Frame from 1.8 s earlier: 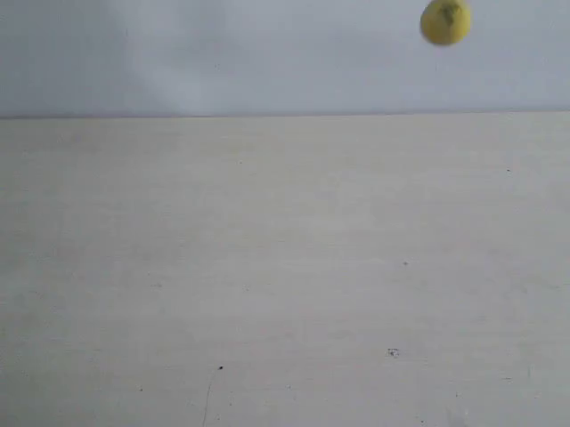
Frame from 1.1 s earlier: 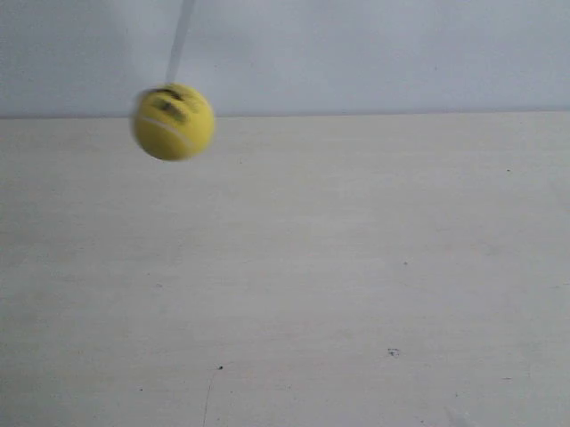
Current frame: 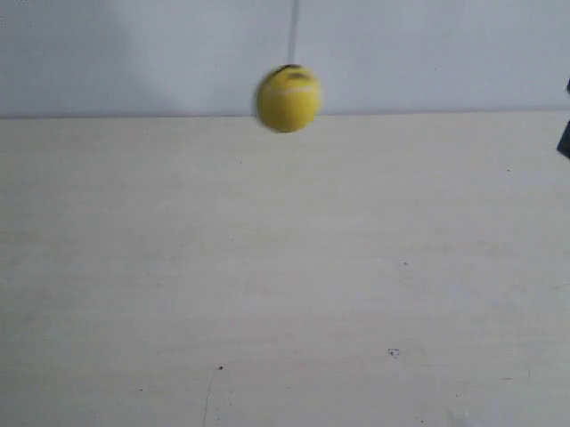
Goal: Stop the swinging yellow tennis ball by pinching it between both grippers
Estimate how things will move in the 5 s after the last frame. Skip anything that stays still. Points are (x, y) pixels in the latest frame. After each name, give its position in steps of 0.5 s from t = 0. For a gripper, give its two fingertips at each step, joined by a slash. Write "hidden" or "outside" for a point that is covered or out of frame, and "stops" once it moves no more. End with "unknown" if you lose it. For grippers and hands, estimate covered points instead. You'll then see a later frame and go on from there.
yellow tennis ball: (289, 99) (261, 60) (316, 57) (300, 39) (330, 9) (405, 30) (303, 62) (391, 44) (408, 40) (379, 53) (350, 67)
robot's left gripper: outside outside/(1, 78) (62, 106)/(65, 107) (90, 91)/(92, 92) (98, 79)/(101, 81) (102, 82)/(104, 84) (105, 70)/(108, 72) (112, 50)/(115, 52) (162, 70)/(164, 72) (175, 61)/(177, 63) (207, 45)/(209, 47)
robot's right gripper: outside (485, 120)/(485, 120) (468, 127)/(468, 127) (466, 113)/(466, 113) (469, 74)/(469, 74) (486, 55)/(486, 55) (460, 65)/(460, 65) (445, 51)/(445, 51) (431, 81)/(431, 81) (375, 54)/(375, 54) (384, 45)/(384, 45)

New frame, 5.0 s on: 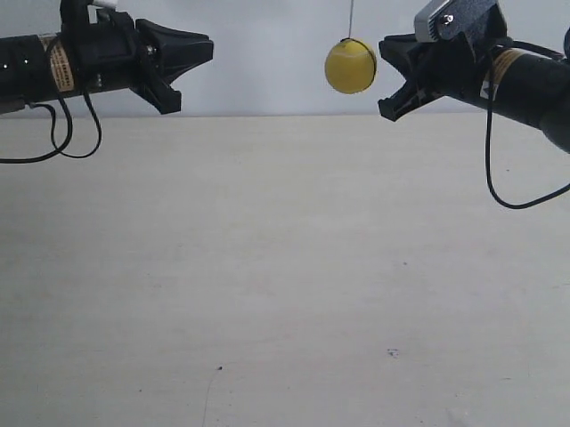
yellow tennis ball: (350, 67) (341, 65) (332, 72) (327, 78) (328, 73) (323, 79) (328, 93) (331, 96) (335, 98) (338, 101) (337, 96)
robot's left gripper: (207, 45)/(209, 47) (218, 55)/(220, 57) (250, 65)/(252, 67) (284, 79)/(285, 81) (296, 82)/(297, 84) (289, 77)/(290, 80) (288, 73)/(289, 75) (301, 78)/(303, 80) (311, 90)/(312, 92) stops
robot's right gripper: (384, 45)/(384, 45) (375, 57)/(375, 57) (361, 77)/(361, 77) (349, 80)/(349, 80) (348, 80)/(348, 80) (352, 84)/(352, 84) (351, 83)/(351, 83) (350, 82)/(350, 82) (349, 81)/(349, 81) (350, 81)/(350, 81) (356, 94)/(356, 94)

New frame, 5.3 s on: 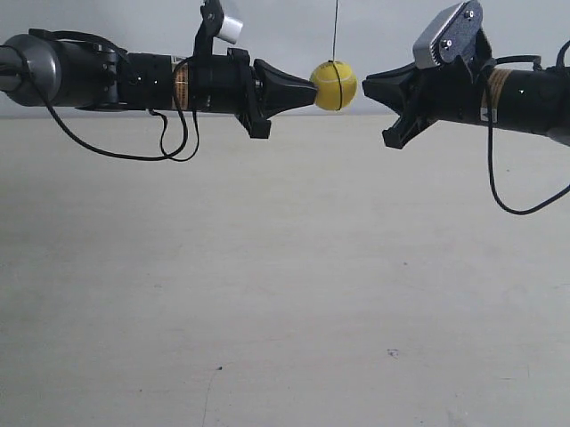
robot's left gripper: (314, 92)/(315, 94) (313, 92)/(314, 94) (305, 89)/(307, 91) (304, 89)/(305, 91) (304, 85)/(305, 88) (308, 81)/(309, 83) (308, 82)/(309, 85) (291, 79)/(292, 81) (293, 79)/(294, 81) (295, 79)/(296, 81) (304, 82)/(305, 85)
robot's right gripper: (365, 86)/(365, 86) (362, 84)/(362, 84) (364, 86)/(364, 86) (365, 86)/(365, 86) (364, 78)/(364, 78) (360, 79)/(360, 79) (361, 82)/(361, 82) (360, 87)/(360, 87) (354, 83)/(354, 83) stops

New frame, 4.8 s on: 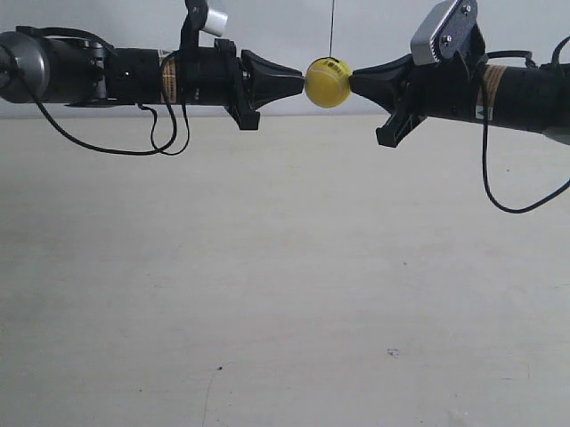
robot's left gripper: (301, 81)/(302, 83) (302, 83)/(304, 85) (302, 83)/(303, 85) (302, 83)/(303, 85) (302, 83)/(303, 85) (302, 83)/(303, 85) (278, 78)/(280, 80) (260, 98)/(261, 100) outside outside outside
robot's right gripper: (352, 80)/(352, 80) (356, 83)/(356, 83) (356, 83)/(356, 83) (356, 83)/(356, 83) (357, 83)/(357, 83) (357, 83)/(357, 83) (387, 74)/(387, 74) (394, 68)/(394, 68) (395, 33)/(395, 33) outside outside

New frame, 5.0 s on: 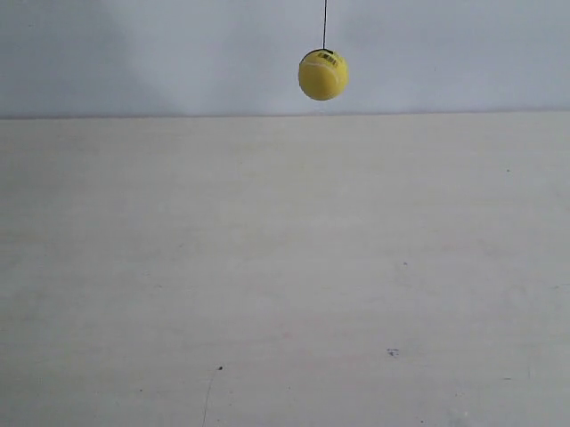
yellow tennis ball: (323, 75) (324, 81) (324, 88) (322, 93) (323, 89) (322, 88) (318, 93) (319, 94) (316, 96) (317, 104) (318, 107)

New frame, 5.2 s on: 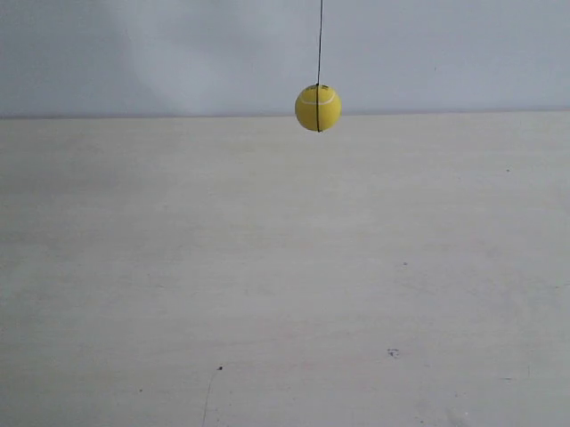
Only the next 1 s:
yellow tennis ball: (318, 108) (314, 111) (326, 125)

